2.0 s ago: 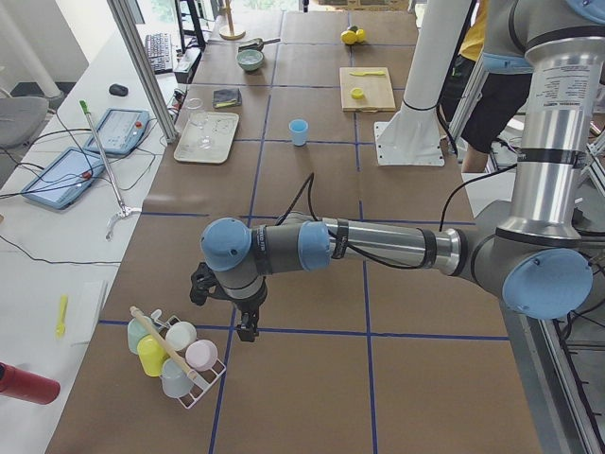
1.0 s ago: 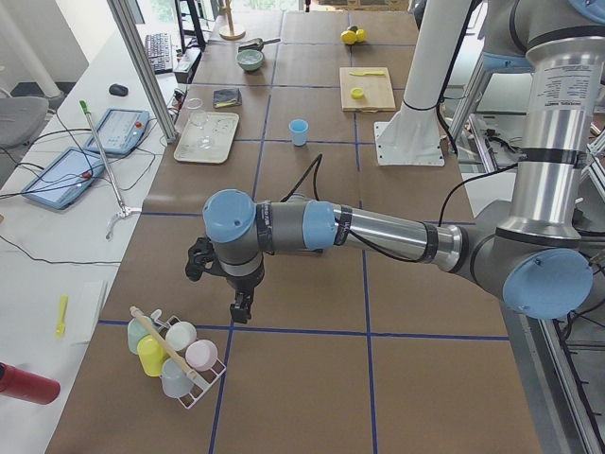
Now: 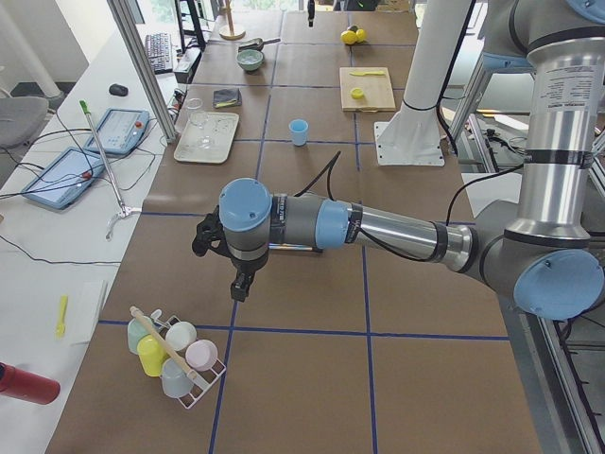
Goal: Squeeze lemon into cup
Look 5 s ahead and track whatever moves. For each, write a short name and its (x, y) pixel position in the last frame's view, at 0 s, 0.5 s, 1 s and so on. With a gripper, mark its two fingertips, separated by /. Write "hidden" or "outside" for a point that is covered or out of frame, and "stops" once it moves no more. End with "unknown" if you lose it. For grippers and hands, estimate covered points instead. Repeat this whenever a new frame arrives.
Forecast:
yellow lemon slice: (356, 92) (356, 92) (356, 92) (356, 92) (356, 92) (356, 92) (356, 92) (356, 89) (355, 85) (353, 82) (345, 82)
robot's left gripper: (244, 293)/(258, 260) (239, 280)/(256, 249) (240, 276)/(258, 246) (241, 276)/(259, 246) (243, 278)/(261, 248) stops
robot's right gripper: (312, 29)/(311, 23) (319, 44)/(319, 40) (333, 69)/(334, 62) (345, 86)/(346, 78) (352, 96)/(354, 86) (357, 100)/(359, 90) (358, 101)/(359, 93) (357, 100)/(358, 93) (357, 96)/(358, 91) (355, 91)/(356, 87) (351, 91)/(352, 88)

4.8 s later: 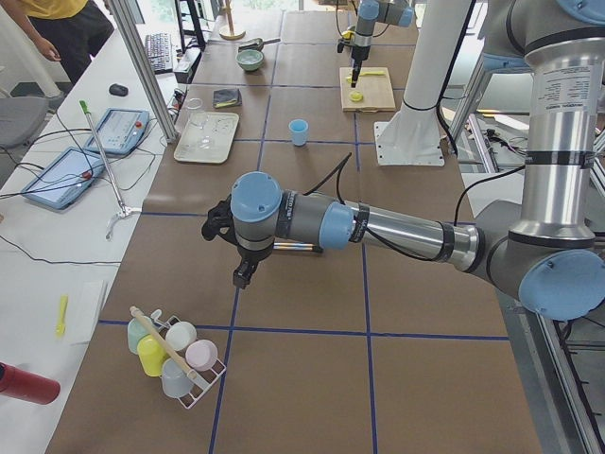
yellow lemon slice: (351, 79) (333, 88) (316, 97) (305, 110) (300, 120) hidden hidden hidden hidden hidden hidden
robot's left gripper: (246, 281)/(264, 250) (246, 281)/(264, 250) (245, 281)/(263, 250) (244, 282)/(262, 252) (244, 282)/(262, 252) (244, 282)/(262, 252) (245, 280)/(263, 250) (250, 258)/(267, 230) (269, 233)/(277, 208) (275, 231)/(279, 209) (272, 245)/(277, 225)
robot's right gripper: (353, 90)/(354, 86) (341, 93)/(343, 90) (319, 103)/(321, 101) (303, 120)/(307, 117) (298, 125)/(302, 122) (295, 127)/(299, 123) (293, 127)/(302, 120) (296, 115)/(306, 107) (308, 82)/(315, 74) (310, 69)/(315, 60) (310, 68)/(316, 59)

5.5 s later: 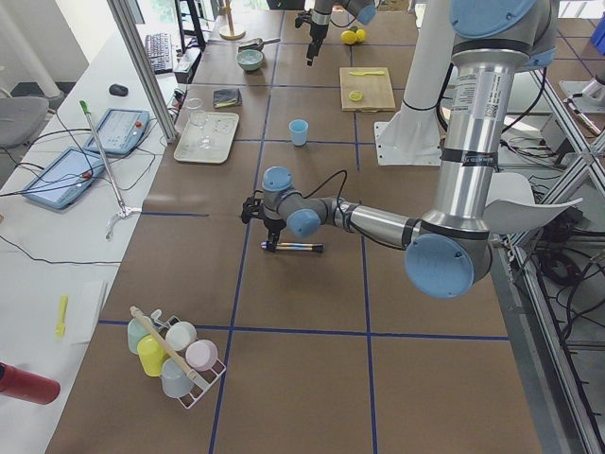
steel muddler with black tip: (292, 247) (292, 247) (291, 227) (291, 198) (300, 137) (299, 100) (298, 77) (298, 83) (299, 90) (294, 92) (290, 94)
robot's left gripper: (272, 251)/(277, 235) (273, 254)/(276, 240) (273, 243)/(274, 236) (269, 194)/(272, 188) (282, 130)/(287, 125) (287, 82)/(292, 77) (288, 64)/(293, 60) (296, 71)/(301, 66) (289, 78)/(293, 74) (284, 77)/(289, 73) (281, 83)/(286, 79)
robot's right gripper: (310, 68)/(316, 59) (310, 68)/(316, 59) (310, 68)/(316, 59) (310, 67)/(316, 58) (310, 67)/(316, 58) (310, 67)/(316, 57) (308, 63)/(315, 53) (308, 52)/(314, 43) (309, 45)/(314, 36) stops

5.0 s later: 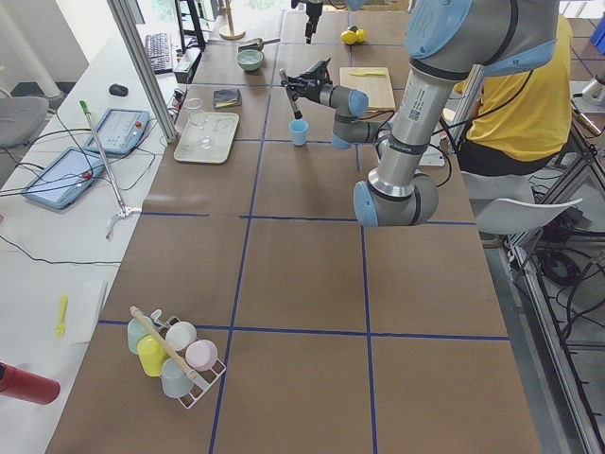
steel muddler with black tip: (290, 94) (289, 101) (289, 108) (289, 113) (291, 115) (292, 114) (286, 100) (280, 85) (265, 113) (245, 169) (257, 196)
robot's left gripper: (281, 83)/(286, 79) (280, 90)/(284, 87) (280, 97)/(284, 94) (280, 103)/(284, 100) (283, 106)/(287, 102) (284, 107)/(288, 104) (283, 89)/(288, 85) (276, 66)/(281, 62) (252, 89)/(258, 87) (228, 155)/(234, 152) (243, 192)/(246, 186)

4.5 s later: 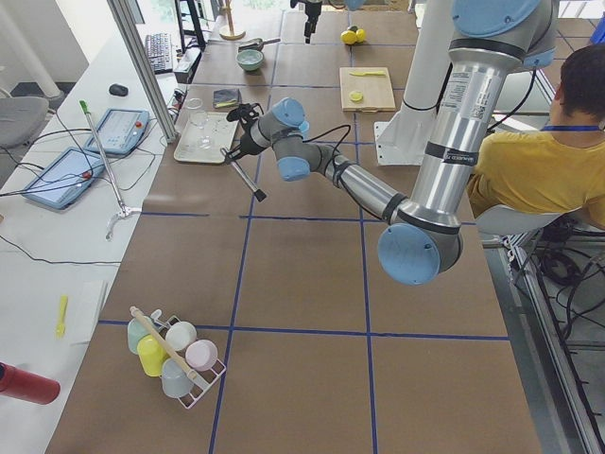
steel muddler with black tip: (243, 175) (258, 198) (274, 222) (281, 232) (285, 237) (289, 241) (291, 241) (292, 241) (292, 241) hidden hidden
robot's left gripper: (228, 161)/(233, 158) (245, 194)/(248, 187) (261, 228)/(263, 221) (258, 240)/(258, 233) (264, 244)/(265, 237) (271, 245)/(272, 239) (274, 246)/(276, 236) (275, 238)/(280, 218) (268, 237)/(278, 213) (250, 276)/(265, 249) (267, 311)/(280, 279)
robot's right gripper: (308, 46)/(313, 36) (309, 45)/(314, 36) (308, 45)/(313, 35) (309, 44)/(314, 34) (309, 44)/(314, 34) (309, 44)/(314, 34) (309, 44)/(314, 34) (306, 37)/(311, 28) (302, 19)/(304, 11) (301, 11)/(300, 4) (297, 7)/(297, 0)

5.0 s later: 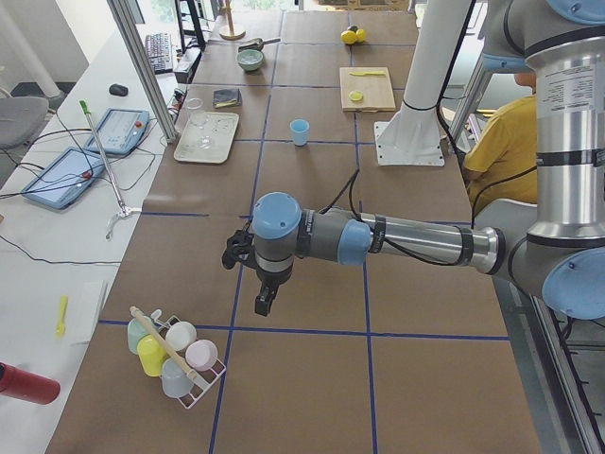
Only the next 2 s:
robot's left gripper: (266, 310)/(279, 279) (270, 318)/(283, 287) (255, 316)/(270, 286) (254, 312)/(269, 282) (253, 310)/(268, 280)

